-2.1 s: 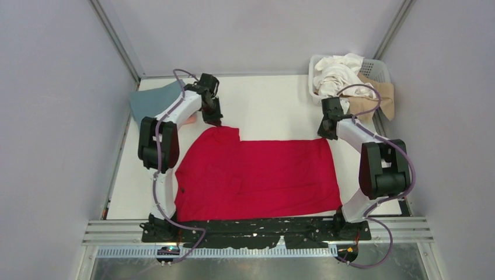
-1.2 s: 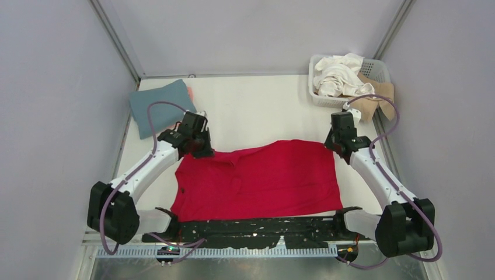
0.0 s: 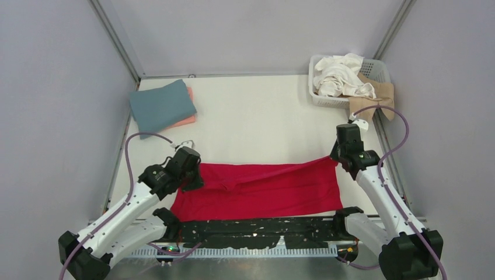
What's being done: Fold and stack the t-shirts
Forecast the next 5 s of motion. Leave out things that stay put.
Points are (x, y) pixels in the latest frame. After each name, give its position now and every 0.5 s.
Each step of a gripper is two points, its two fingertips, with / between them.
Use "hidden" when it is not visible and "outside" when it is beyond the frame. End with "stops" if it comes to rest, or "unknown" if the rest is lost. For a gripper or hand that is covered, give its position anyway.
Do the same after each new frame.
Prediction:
red t-shirt: (259, 191) (258, 192) (258, 192) (258, 192) (258, 192) (258, 191) (260, 165) (259, 149) (255, 163) stops
robot's left gripper: (203, 183)/(203, 183) (190, 197)/(210, 192) (210, 173)/(231, 170) (207, 206)/(228, 207) (208, 188)/(230, 185) (215, 180)/(234, 171) (231, 129)/(248, 120) (233, 118)/(248, 108) (251, 121)/(267, 114) (236, 111)/(254, 107) (196, 164)/(216, 158)
robot's right gripper: (337, 152)/(338, 153) (330, 162)/(352, 172) (301, 151)/(319, 156) (295, 162)/(313, 166) (296, 162)/(314, 166) (289, 172)/(307, 173) (282, 152)/(300, 154) (275, 168)/(293, 167) (263, 221)/(277, 211) (259, 186)/(277, 174) (248, 174)/(265, 163)

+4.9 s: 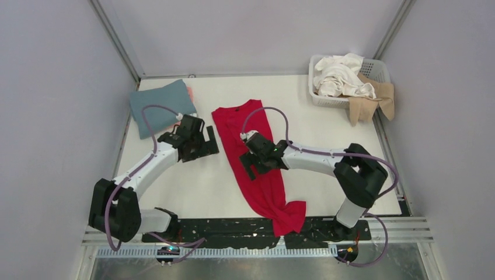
red t-shirt: (254, 162) (253, 156) (245, 142) (245, 142) (245, 142) (245, 142) (245, 142) (245, 142) (244, 142) (244, 152) (243, 162)
robot's left gripper: (197, 157)/(218, 150) (191, 170)/(212, 162) (192, 169)/(213, 161) (238, 192)/(256, 198) (253, 202)/(267, 203) (262, 204)/(266, 203) (255, 204)/(255, 204) (254, 204)/(254, 204) (253, 203)/(253, 203) (238, 216)/(238, 216) (230, 226)/(230, 226)
robot's right gripper: (251, 175)/(268, 164) (237, 155)/(254, 148) (222, 138)/(241, 133) (272, 137)/(294, 138) (295, 158)/(316, 162) (297, 162)/(319, 166) (291, 179)/(311, 181) (287, 188)/(299, 188) (293, 190)/(294, 190) (282, 212)/(282, 212) (279, 223)/(279, 223)

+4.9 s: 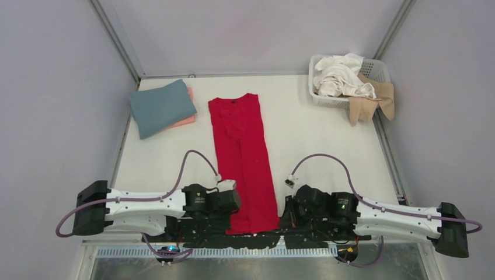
red t-shirt: (244, 163) (241, 148) (241, 142) (241, 139) (241, 139) (241, 139) (241, 139) (241, 139) (241, 140) (243, 148) (245, 156)
robot's left gripper: (230, 228)/(230, 228) (227, 193)/(227, 193) (226, 162)/(226, 162) (223, 154)/(223, 154) (212, 150)/(226, 142) (198, 172)/(216, 161) (192, 187)/(210, 176) (202, 188)/(218, 178) (223, 183)/(225, 182) (224, 182)/(224, 182) (224, 193)/(224, 193)
robot's right gripper: (279, 225)/(279, 225) (271, 182)/(271, 182) (265, 146)/(266, 146) (263, 137)/(263, 137) (256, 130)/(267, 131) (251, 143)/(268, 140) (230, 146)/(246, 142) (244, 145)/(262, 141) (263, 170)/(281, 169) (264, 173)/(270, 172) (266, 187)/(267, 186)

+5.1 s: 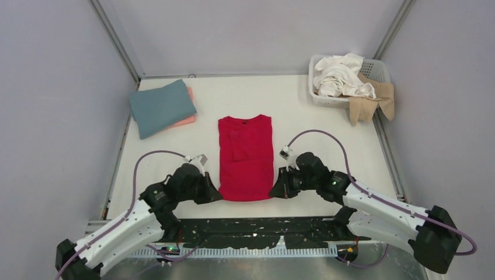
red t-shirt: (246, 159) (249, 159) (251, 152) (250, 147) (249, 144) (249, 144) (249, 143) (238, 131) (208, 105) (189, 92) (181, 82)
robot's left gripper: (222, 196)/(222, 196) (221, 174)/(221, 174) (224, 139)/(224, 139) (225, 125)/(225, 125) (213, 128)/(232, 122) (219, 146)/(233, 141) (235, 145)/(236, 144) (221, 126)/(221, 126) (197, 90)/(197, 90) (181, 82)/(181, 82) (174, 65)/(174, 65)
robot's right gripper: (269, 194)/(270, 194) (274, 173)/(275, 173) (279, 141)/(280, 141) (274, 126)/(275, 126) (268, 114)/(283, 117) (272, 132)/(287, 136) (275, 128)/(291, 131) (280, 128)/(297, 129) (284, 126)/(302, 127) stops

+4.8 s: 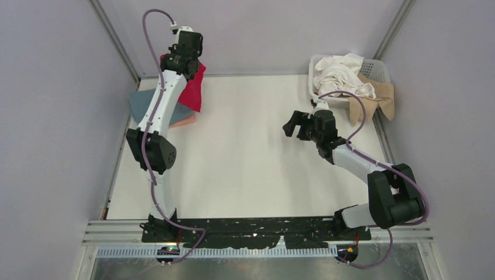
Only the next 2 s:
red t-shirt: (183, 82) (176, 84) (170, 98) (164, 104) (164, 104)
robot's left gripper: (177, 69)/(177, 69) (168, 70)/(168, 70) (153, 88)/(153, 87) (135, 99)/(155, 90) (187, 142)/(208, 135)
robot's right gripper: (285, 126)/(303, 128) (286, 127)/(303, 129) (285, 128)/(303, 130) (289, 129)/(307, 131) (306, 138)/(325, 143)

